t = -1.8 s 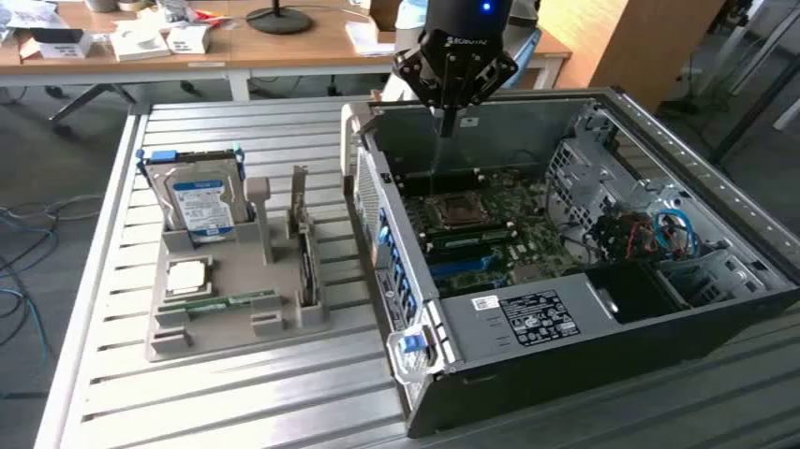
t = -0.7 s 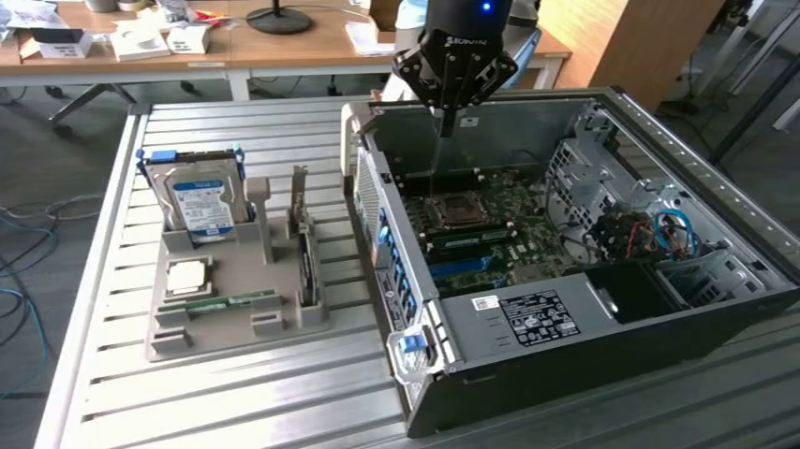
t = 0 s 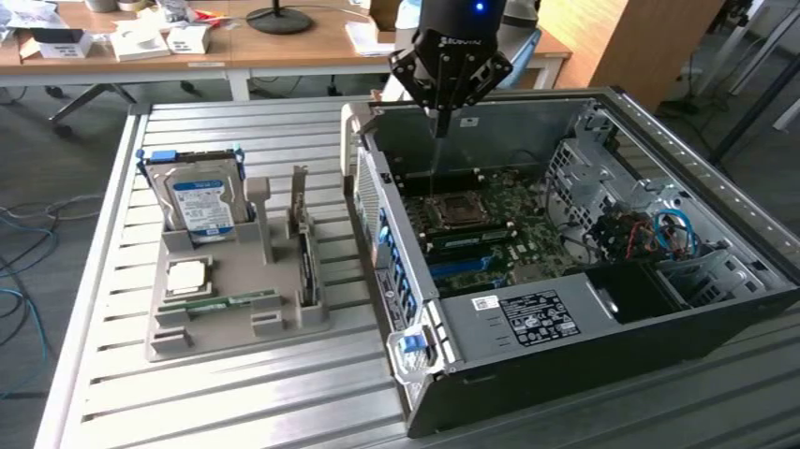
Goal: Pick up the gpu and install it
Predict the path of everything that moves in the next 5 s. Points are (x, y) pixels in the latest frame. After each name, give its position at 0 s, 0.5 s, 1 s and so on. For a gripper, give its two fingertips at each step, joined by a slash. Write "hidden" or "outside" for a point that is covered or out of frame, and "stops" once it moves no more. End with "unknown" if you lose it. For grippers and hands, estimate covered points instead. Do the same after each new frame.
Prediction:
gripper: (439, 132)/(438, 132) (433, 133)/(433, 133) (428, 133)/(428, 133) (423, 134)/(423, 134) (416, 135)/(416, 135) (409, 136)/(409, 136) (404, 137)/(404, 137) (399, 138)/(399, 138) (394, 139)/(394, 139) (389, 140)/(389, 140) (384, 141)/(383, 141)

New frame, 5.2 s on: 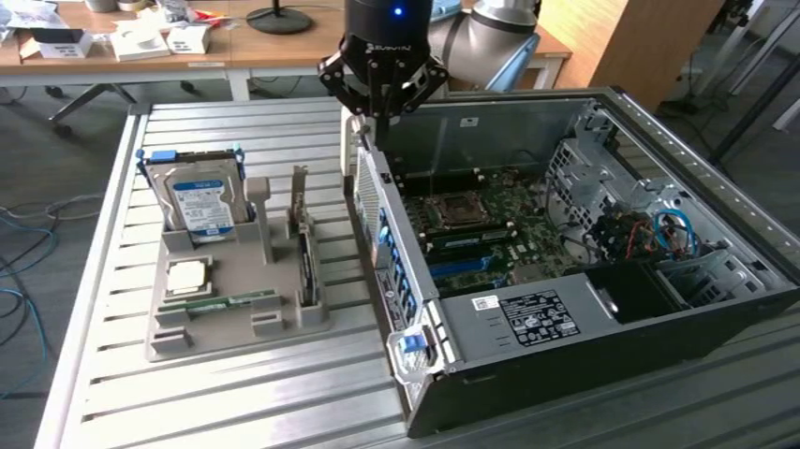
gripper: (381, 141)/(380, 141) (373, 142)/(372, 142) (363, 143)/(362, 143) (352, 145)/(352, 145) (340, 146)/(340, 146) (329, 147)/(329, 147) (319, 149)/(318, 149) (311, 150)/(310, 150) (304, 151)/(303, 151) stops

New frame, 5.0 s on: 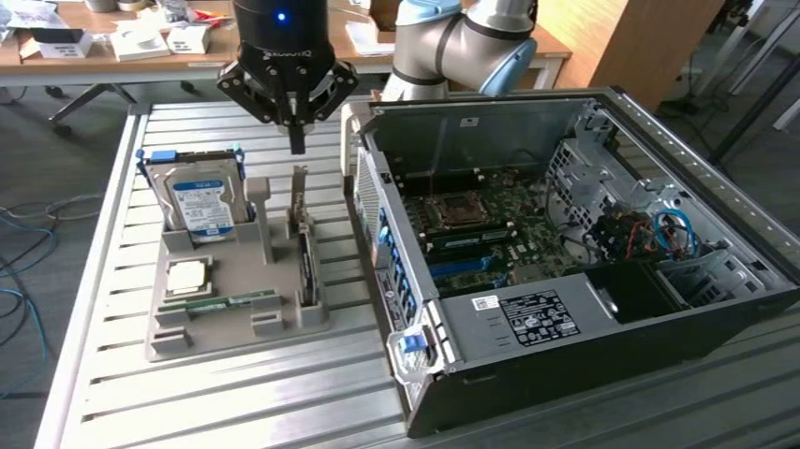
gripper: (300, 151)/(299, 151) (298, 152)/(298, 152) (299, 154)/(298, 154) (299, 158)/(298, 158) (299, 162)/(298, 162) (298, 167)/(298, 167) (297, 169)/(297, 169) (297, 170)/(297, 170) (297, 170)/(296, 170) (297, 170)/(296, 170) (308, 169)/(285, 171)

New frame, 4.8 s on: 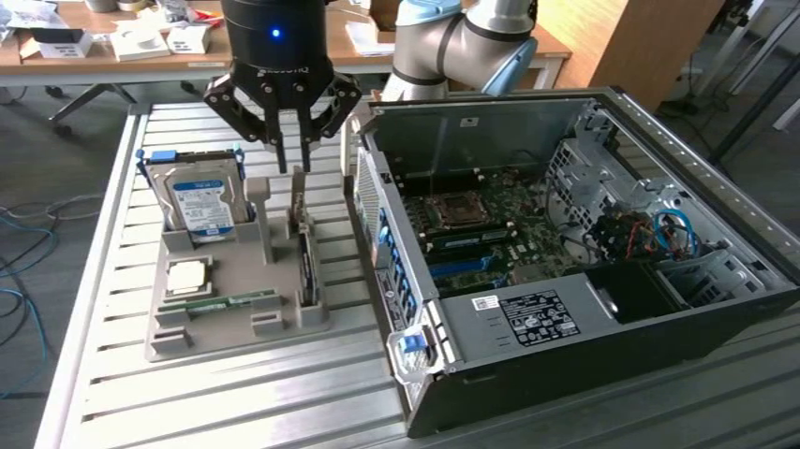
gripper: (303, 169)/(290, 170) (312, 168)/(281, 170) (312, 170)/(281, 172) (313, 174)/(282, 177) (313, 177)/(282, 179) (313, 177)/(282, 179) (316, 177)/(285, 180) (318, 178)/(288, 180) (320, 180)/(290, 182) (320, 183)/(290, 185) (320, 188)/(291, 191)

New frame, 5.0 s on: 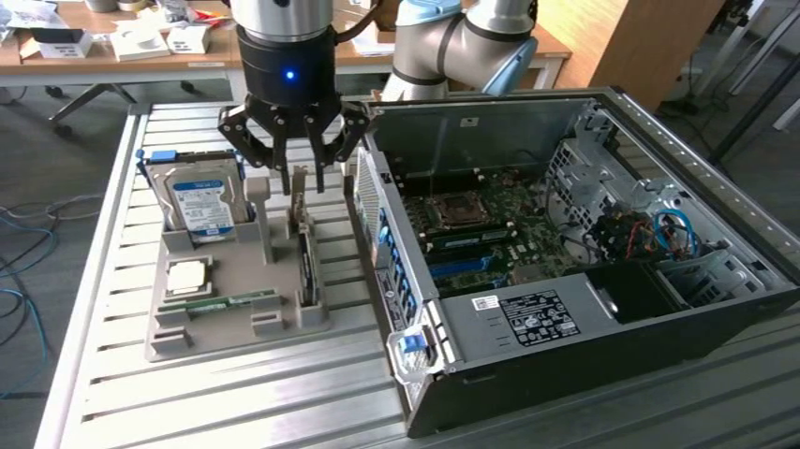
gripper: (320, 188)/(291, 191) (320, 189)/(290, 192) (318, 192)/(288, 195) (318, 198)/(289, 200) (318, 200)/(289, 203) (319, 206)/(290, 208) (319, 211)/(291, 213) (319, 214)/(291, 217) stops

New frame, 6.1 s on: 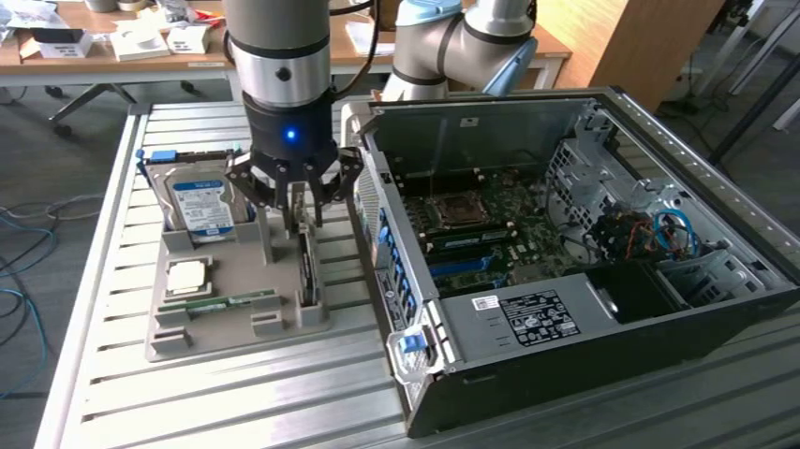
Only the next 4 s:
gripper: (320, 223)/(293, 226) (320, 226)/(293, 229) (321, 231)/(294, 234) (321, 234)/(294, 237) (321, 235)/(295, 238) (321, 239)/(295, 241) stops

